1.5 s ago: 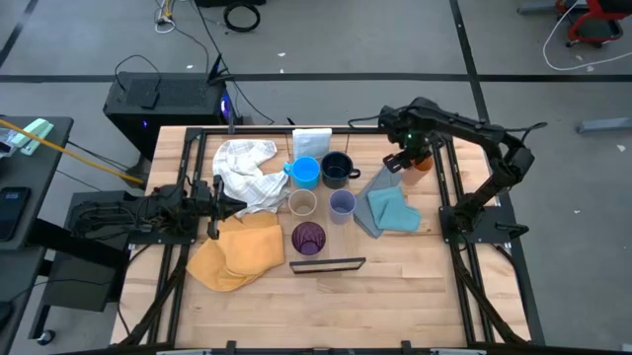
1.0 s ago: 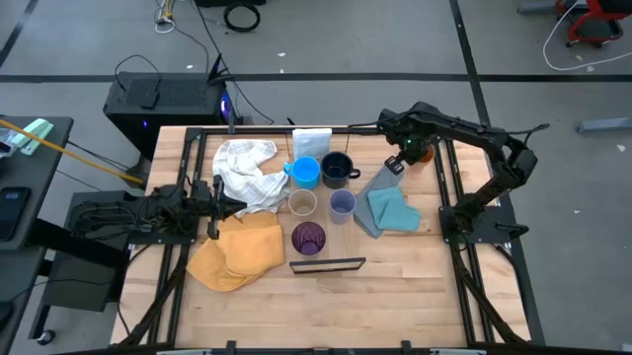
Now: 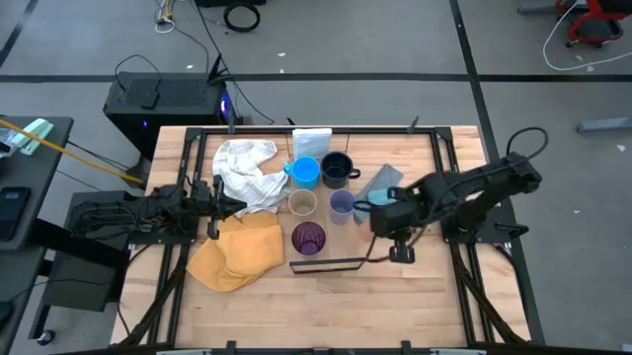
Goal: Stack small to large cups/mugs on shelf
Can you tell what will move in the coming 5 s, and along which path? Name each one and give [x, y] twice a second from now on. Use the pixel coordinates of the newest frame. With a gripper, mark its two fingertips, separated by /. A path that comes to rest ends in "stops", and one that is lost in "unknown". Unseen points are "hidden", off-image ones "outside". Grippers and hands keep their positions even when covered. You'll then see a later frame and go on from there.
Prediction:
orange plastic cup: [373, 227] hidden hidden hidden hidden hidden hidden hidden hidden hidden [346, 234]
robot's right gripper: [388, 237]/[388, 237] [376, 245]/[376, 245] [361, 248]/[361, 248] [358, 250]/[358, 250] [357, 252]/[357, 252] [355, 246]/[355, 246] [356, 249]/[354, 243] [357, 250]/[354, 243] [358, 251]/[355, 243] [357, 252]/[353, 241] [356, 242]/[352, 231]

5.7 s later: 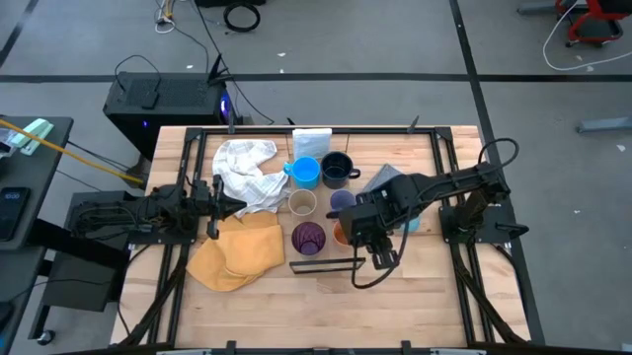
robot's right gripper: [370, 249]/[366, 237] [364, 237]/[362, 225] [364, 237]/[362, 225] [326, 218]/[327, 206] [410, 125]/[414, 119] [419, 149]/[420, 146] [422, 159]/[422, 159] [418, 166]/[418, 166] [417, 168]/[417, 167] [414, 165]/[415, 165] [396, 178]/[396, 178]

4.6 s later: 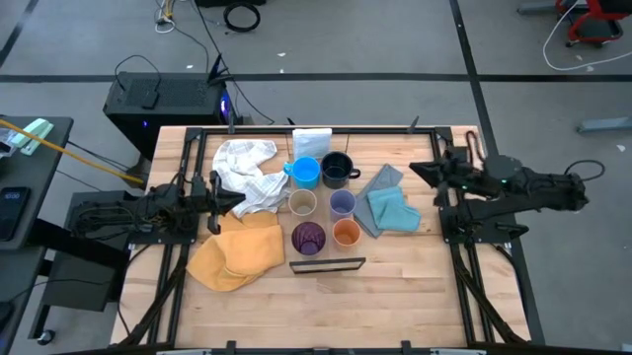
robot's right gripper: [410, 165]/[410, 164] [393, 178]/[393, 177] [394, 180]/[394, 179] [425, 159]/[425, 159] [418, 171]/[418, 171] [401, 180]/[401, 180] [398, 181]/[399, 181] [398, 181]/[398, 181] [395, 184]/[396, 183] [397, 182]/[397, 182] [396, 194]/[396, 193]

